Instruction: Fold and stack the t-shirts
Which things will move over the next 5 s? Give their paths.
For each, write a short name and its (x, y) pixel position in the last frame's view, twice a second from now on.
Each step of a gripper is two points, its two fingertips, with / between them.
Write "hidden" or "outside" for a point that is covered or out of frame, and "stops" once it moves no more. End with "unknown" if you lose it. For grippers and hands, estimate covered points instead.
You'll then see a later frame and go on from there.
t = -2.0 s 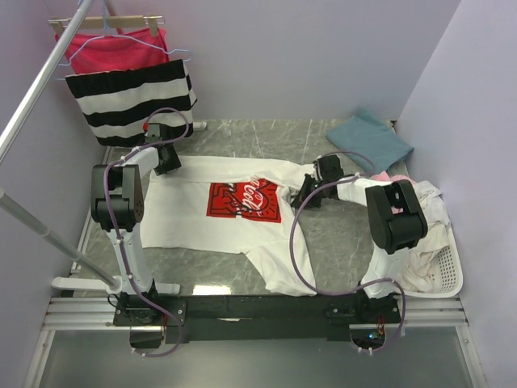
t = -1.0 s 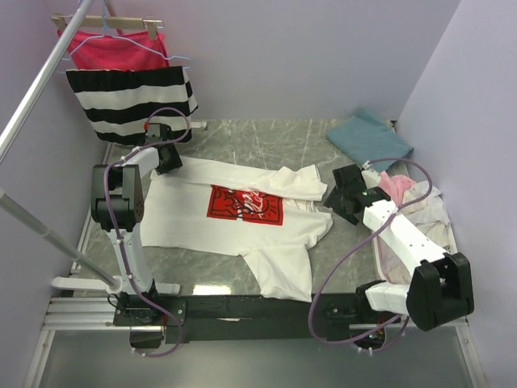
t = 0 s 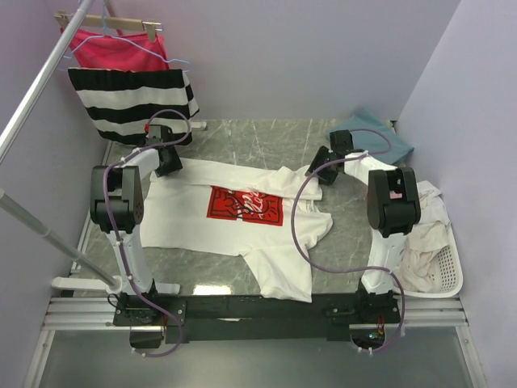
white t-shirt with red print: (239, 218) (243, 213) (253, 198) (250, 202) stops
robot's left gripper: (167, 174)/(178, 170) (167, 174)/(178, 170) (171, 173)/(183, 168) (168, 179)/(181, 173) (169, 179)/(186, 172) (169, 175)/(186, 168) (170, 175)/(186, 168) (171, 177)/(188, 170) stops
robot's right gripper: (307, 175)/(316, 181) (316, 165)/(316, 165) (317, 132)/(319, 134) (321, 133)/(331, 139) (312, 140)/(321, 146) (316, 149)/(317, 150) (320, 148)/(320, 148) (309, 179)/(311, 180) (304, 150)/(316, 154) (289, 152)/(300, 156) (293, 153)/(293, 153)

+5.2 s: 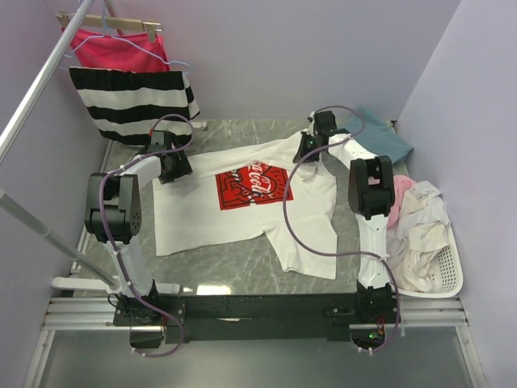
robot's left gripper: (174, 180)/(190, 173) (174, 181)/(190, 174) (173, 181)/(189, 174) (164, 183)/(182, 175) (157, 179)/(175, 172) (155, 178)/(172, 172) (163, 175)/(187, 164) (153, 223)/(176, 207) (152, 243)/(173, 223) (156, 255)/(174, 233) (164, 245)/(165, 244)
robot's right gripper: (294, 162)/(294, 162) (288, 183)/(288, 183) (303, 178)/(317, 180) (287, 152)/(298, 156) (307, 146)/(318, 152) (320, 153)/(331, 159) (316, 164)/(329, 170) (314, 228)/(329, 234) (317, 261)/(331, 268) (318, 270)/(332, 278) (313, 266)/(313, 266)

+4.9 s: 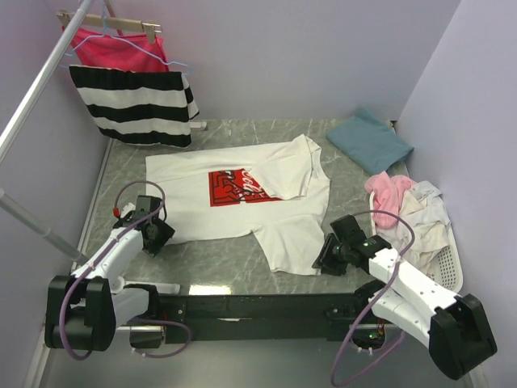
white t-shirt with red print: (243, 200) (242, 199) (242, 198) (242, 198) (242, 198) (242, 197) (240, 195) (240, 195) (240, 195) (241, 194) (239, 188)
robot's left gripper: (159, 249)/(169, 237) (165, 244)/(165, 244) (163, 241)/(163, 241) (160, 248)/(167, 240) (158, 247)/(160, 245) (157, 240)/(157, 240) (154, 228)/(154, 228) (156, 245)/(173, 228) (162, 245)/(170, 238) (164, 238)/(164, 238) (162, 216)/(162, 216)
robot's right gripper: (314, 267)/(320, 271) (317, 260)/(317, 260) (319, 249)/(319, 249) (320, 250)/(320, 250) (320, 251)/(320, 251) (319, 240)/(319, 240) (321, 219)/(321, 219) (319, 217)/(319, 217) (320, 219)/(320, 219) (322, 217)/(322, 217) (317, 196)/(317, 196)

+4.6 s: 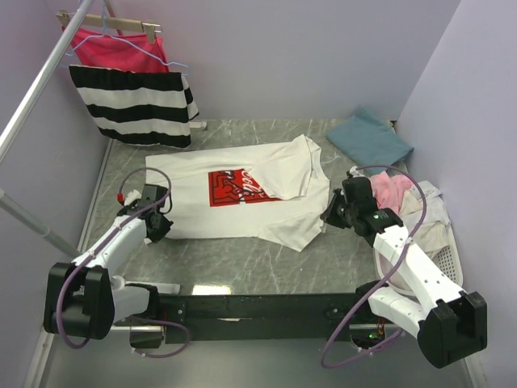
white t-shirt with red print: (241, 194) (239, 187) (240, 177) stops
robot's left gripper: (163, 234)/(163, 234) (162, 215)/(162, 215) (161, 188)/(162, 188) (150, 190)/(165, 179) (158, 177)/(178, 163) (170, 188)/(192, 175) (171, 187)/(192, 174) (170, 187)/(192, 175) (171, 189)/(193, 177) (174, 191)/(196, 179) (175, 192)/(196, 180)
robot's right gripper: (323, 216)/(323, 216) (314, 192)/(314, 192) (307, 164)/(307, 164) (312, 151)/(322, 156) (282, 168)/(293, 172) (281, 191)/(292, 197) (283, 194)/(291, 198) (284, 171)/(284, 171) (283, 150)/(283, 150) (272, 139)/(272, 139) (257, 150)/(261, 152)

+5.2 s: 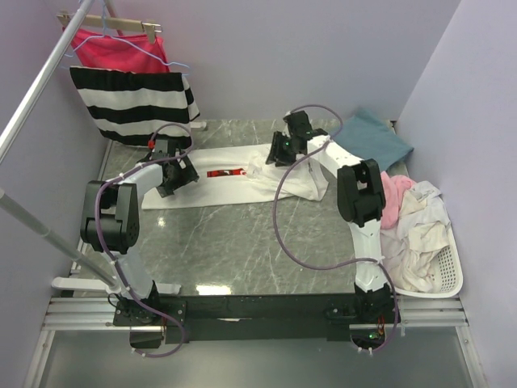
white t-shirt with red print: (240, 174) (240, 174) (241, 177) (242, 180) (252, 204) (254, 211) (254, 210) (250, 206) (244, 202) (242, 201) (248, 208)
robot's left gripper: (174, 192)/(195, 180) (164, 195)/(186, 183) (163, 195)/(185, 183) (184, 211)/(207, 201) (222, 267)/(248, 267) (244, 156)/(267, 155) (288, 169)/(302, 170) (265, 151)/(283, 151) (234, 143)/(253, 140) (230, 152)/(250, 148) (230, 151)/(251, 149)
robot's right gripper: (267, 162)/(275, 164) (287, 151)/(296, 153) (288, 164)/(296, 167) (291, 154)/(299, 158) (294, 147)/(302, 151) (314, 127)/(325, 131) (305, 182)/(316, 186) (273, 203)/(284, 205) (235, 224)/(244, 223) (260, 239)/(272, 240) (264, 224)/(276, 224)

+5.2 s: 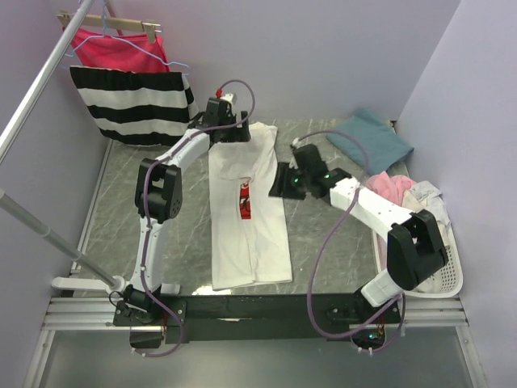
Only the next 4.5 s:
robot's left gripper: (227, 139)/(249, 138) (221, 145)/(243, 147) (225, 145)/(235, 147) (227, 145)/(228, 145) (224, 137)/(224, 137) (216, 131)/(218, 131) (204, 136)/(227, 139) (205, 181)/(229, 179) (212, 233)/(237, 233) (210, 277)/(237, 274)
robot's right gripper: (270, 194)/(282, 196) (265, 190)/(275, 193) (256, 201)/(266, 203) (254, 210)/(264, 212) (254, 213)/(264, 215) (253, 214)/(263, 215) (263, 202)/(274, 203) (291, 182)/(303, 184) (290, 227)/(301, 228) (286, 269)/(297, 269)

